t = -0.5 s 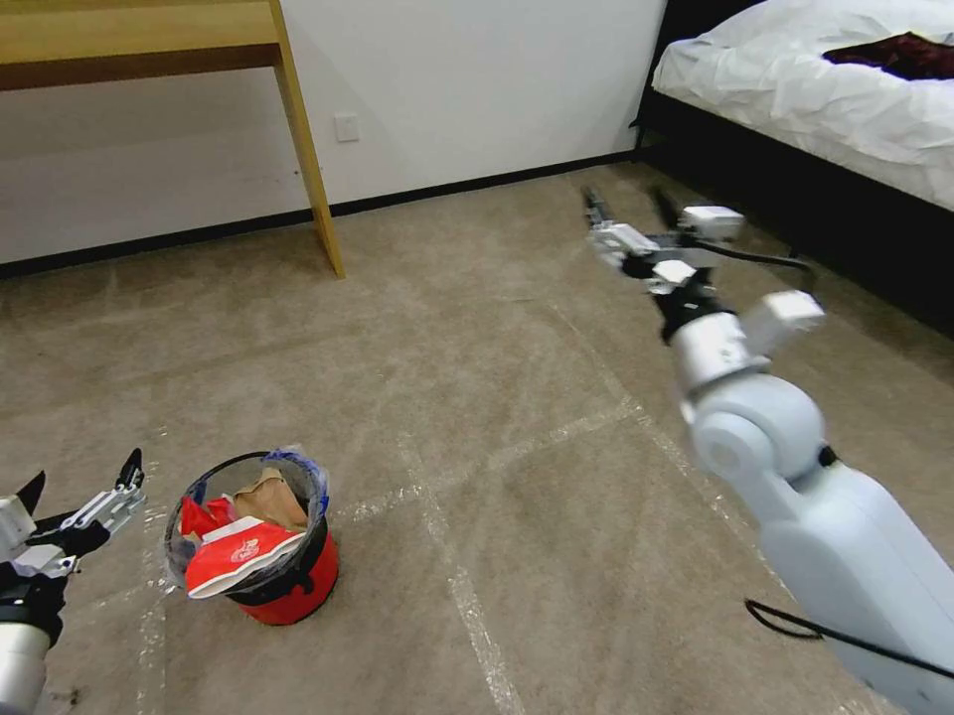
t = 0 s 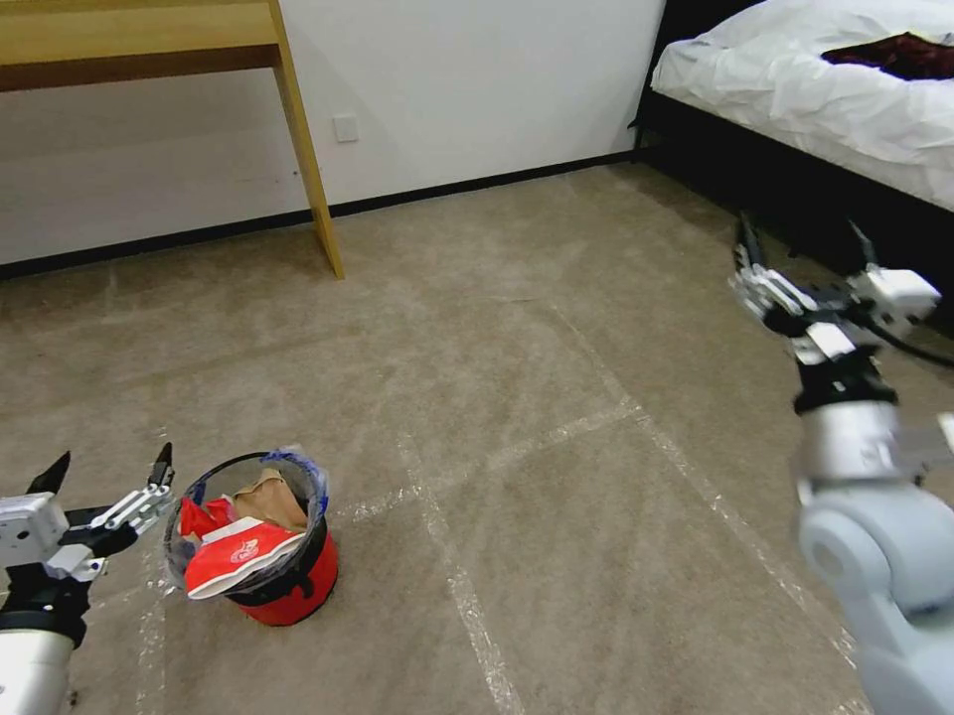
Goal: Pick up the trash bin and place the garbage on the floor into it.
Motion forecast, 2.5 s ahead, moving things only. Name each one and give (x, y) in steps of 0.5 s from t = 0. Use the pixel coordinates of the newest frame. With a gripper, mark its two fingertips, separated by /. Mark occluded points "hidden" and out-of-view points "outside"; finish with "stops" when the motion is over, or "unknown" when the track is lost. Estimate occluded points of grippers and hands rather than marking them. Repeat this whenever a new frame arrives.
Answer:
robot's left gripper: (71, 463)/(174, 450) (115, 454)/(213, 450) stops
robot's right gripper: (857, 226)/(756, 224) (930, 321)/(810, 310) (899, 375)/(783, 363) (883, 378)/(770, 367) stops

